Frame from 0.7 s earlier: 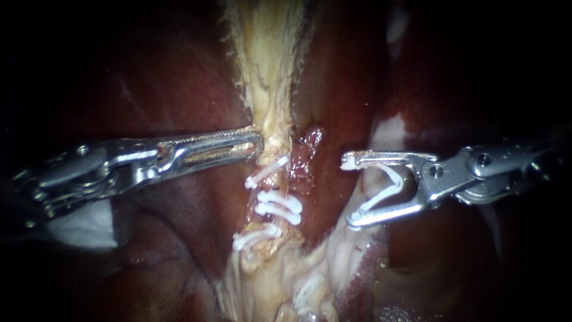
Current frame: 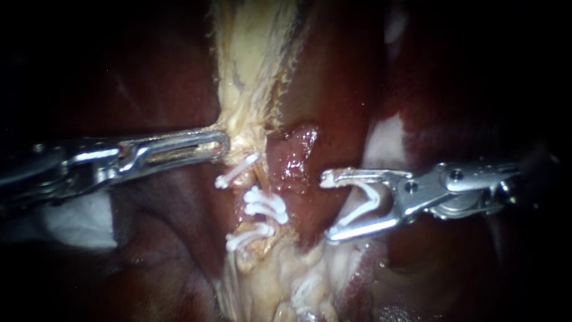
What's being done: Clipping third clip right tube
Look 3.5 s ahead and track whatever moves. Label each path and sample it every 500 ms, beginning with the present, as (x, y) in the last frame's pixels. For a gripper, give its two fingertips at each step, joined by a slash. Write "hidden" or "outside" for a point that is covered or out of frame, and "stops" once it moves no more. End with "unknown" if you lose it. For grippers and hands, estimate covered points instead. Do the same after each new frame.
white surgical clip: (354, 202) (308, 197) (262, 192) (246, 201) (240, 210) (231, 209) (231, 187) (226, 170)
pale yellow gallbladder: (256, 64) (247, 66) (239, 68) (238, 68) (238, 67) (239, 66) (242, 65) (244, 65)
thin tissue tube: (264, 186) (251, 186) (238, 186) (233, 187) (229, 186) (225, 184) (229, 178) (231, 176)
white surgical clip: (237, 171) (221, 173) (206, 176) (202, 176) (196, 169) (196, 167) (201, 167) (207, 164)
white surgical clip: (267, 199) (257, 203) (248, 206) (237, 209) (228, 210) (224, 209) (238, 206) (241, 203)
white surgical clip: (265, 212) (255, 214) (245, 215) (233, 218) (226, 220) (222, 219) (234, 215) (237, 212)
white surgical clip: (249, 236) (242, 240) (234, 243) (230, 246) (224, 242) (220, 238) (218, 230) (219, 229)
left gripper: (223, 130)/(228, 142) (207, 130)/(212, 143) (191, 131)/(197, 145) (187, 130)/(193, 144) (184, 121)/(190, 137) (185, 119)/(192, 134) (189, 120)/(196, 135) (192, 122)/(198, 136)
right gripper: (322, 178)/(328, 237) (284, 173)/(282, 228) (246, 167)/(235, 220) (227, 177)/(220, 232) (216, 187)/(213, 241) (201, 191)/(203, 240) (203, 166)/(202, 214) (200, 164)/(195, 185)

